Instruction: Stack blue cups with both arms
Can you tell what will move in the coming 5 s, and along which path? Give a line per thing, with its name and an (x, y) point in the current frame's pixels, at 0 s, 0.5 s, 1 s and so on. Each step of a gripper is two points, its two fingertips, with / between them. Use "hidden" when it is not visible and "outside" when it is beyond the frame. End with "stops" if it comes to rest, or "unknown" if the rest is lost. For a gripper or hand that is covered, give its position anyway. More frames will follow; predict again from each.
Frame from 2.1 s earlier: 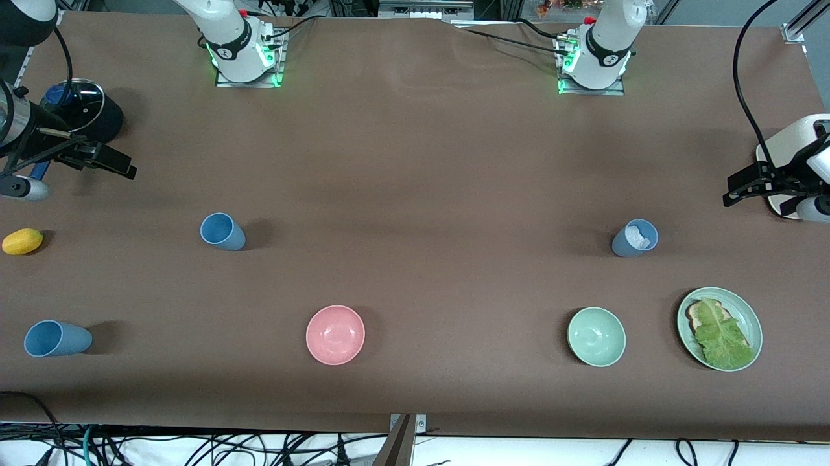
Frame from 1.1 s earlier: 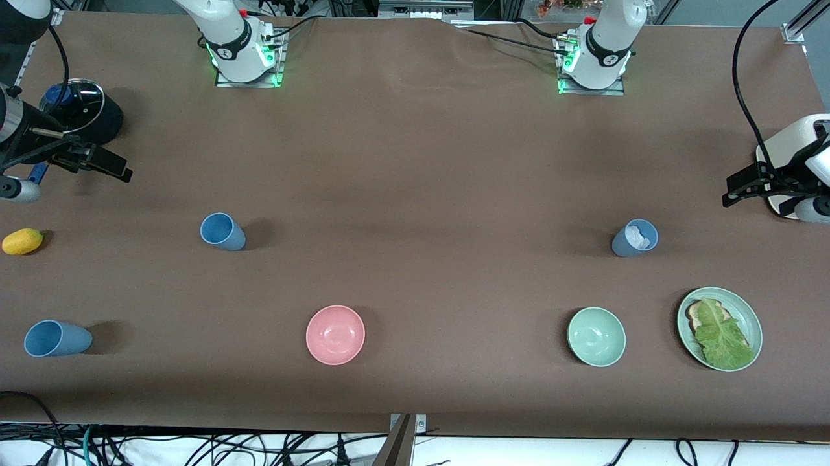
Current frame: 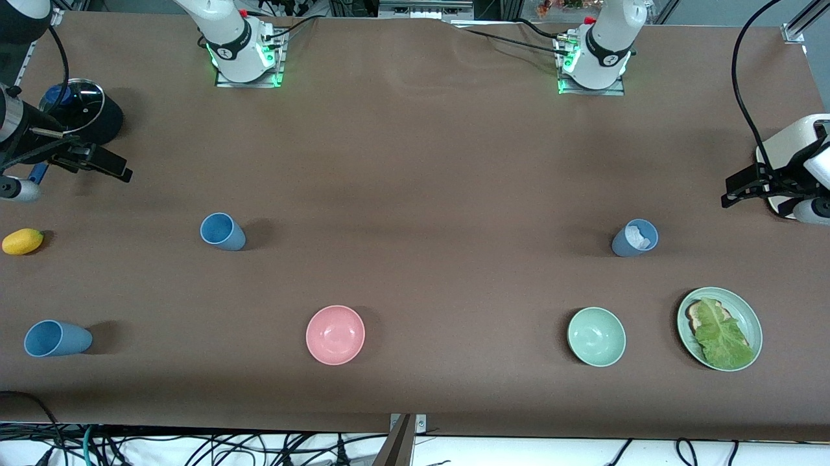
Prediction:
robot's left gripper: (725, 202)/(778, 210) (725, 202)/(778, 210) (725, 202)/(778, 210) (725, 202)/(778, 210) (725, 202)/(777, 210) (725, 202)/(777, 210) (724, 203)/(777, 210) (710, 218)/(759, 226) (682, 240)/(725, 245) (666, 245)/(704, 249) (646, 242)/(682, 243)
robot's right gripper: (80, 168)/(127, 177) (78, 170)/(127, 175) (66, 174)/(118, 171) (66, 175)/(118, 171) (64, 180)/(117, 176) (64, 181)/(117, 176) (91, 207)/(139, 203) (135, 247)/(177, 242) (168, 254)/(204, 251) (171, 238)/(206, 236) (172, 234)/(206, 232)

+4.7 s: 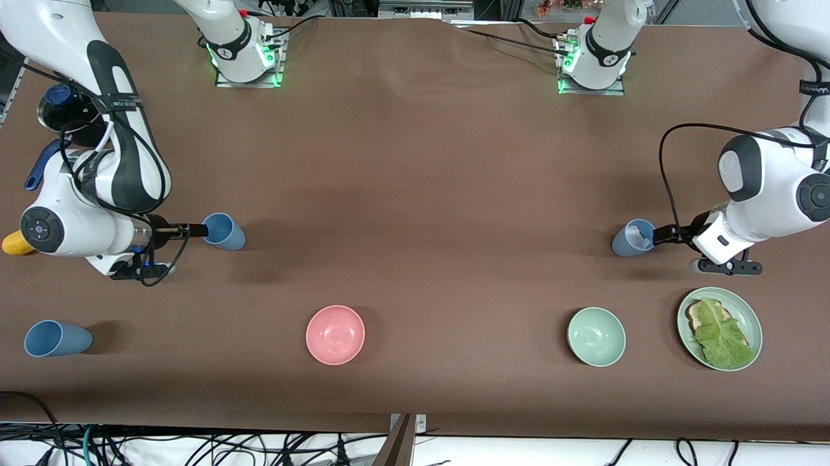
empty blue cup: (223, 232) (223, 232) (223, 232) (223, 232) (223, 232) (224, 234) (225, 237) (230, 240) (264, 228) (352, 207) (425, 203)
blue cup with white contents: (635, 238) (635, 238) (635, 238) (629, 242) (579, 240) (515, 233) (475, 232) (438, 231) stops
robot's left gripper: (657, 241)/(694, 243) (642, 242)/(676, 242) (643, 241)/(666, 241) (647, 242)/(648, 242) (604, 244)/(604, 244) (500, 216)/(501, 216) (453, 225)/(454, 225) (452, 232)/(458, 231) (473, 248)/(505, 241) (518, 259)/(555, 247) (602, 275)/(640, 265)
robot's right gripper: (169, 234)/(204, 232) (173, 235)/(206, 233) (192, 235)/(215, 234) (199, 235)/(213, 234) (198, 234)/(210, 234) (201, 234)/(207, 234) (203, 234)/(205, 234) (206, 241)/(207, 241) (234, 227)/(236, 227) (331, 200)/(333, 201) (411, 195)/(413, 195)

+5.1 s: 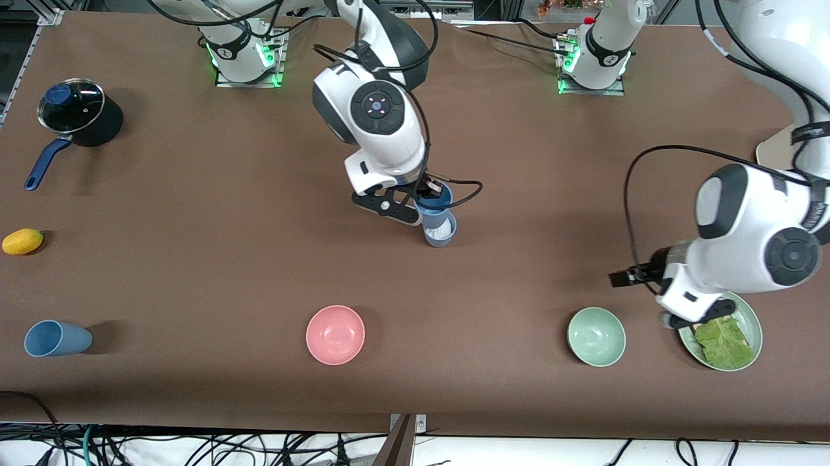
empty blue cup: (433, 203) (436, 208) (438, 214) (440, 218) stops
robot's left gripper: (615, 277)/(654, 267) (679, 265)/(721, 259) (700, 258)/(745, 251) (715, 252)/(765, 245) (702, 209)/(753, 201) (704, 190)/(750, 186) (701, 182)/(749, 182) (707, 190)/(755, 189) (706, 192)/(754, 192) stops
robot's right gripper: (415, 195)/(418, 196) (423, 205)/(425, 206) (423, 207)/(425, 208) (423, 207)/(425, 208) (422, 207)/(424, 208) (406, 202)/(429, 212) (312, 236)/(351, 252) (161, 240)/(201, 257) (82, 182)/(128, 193) (91, 159)/(136, 169) (79, 162)/(127, 170)

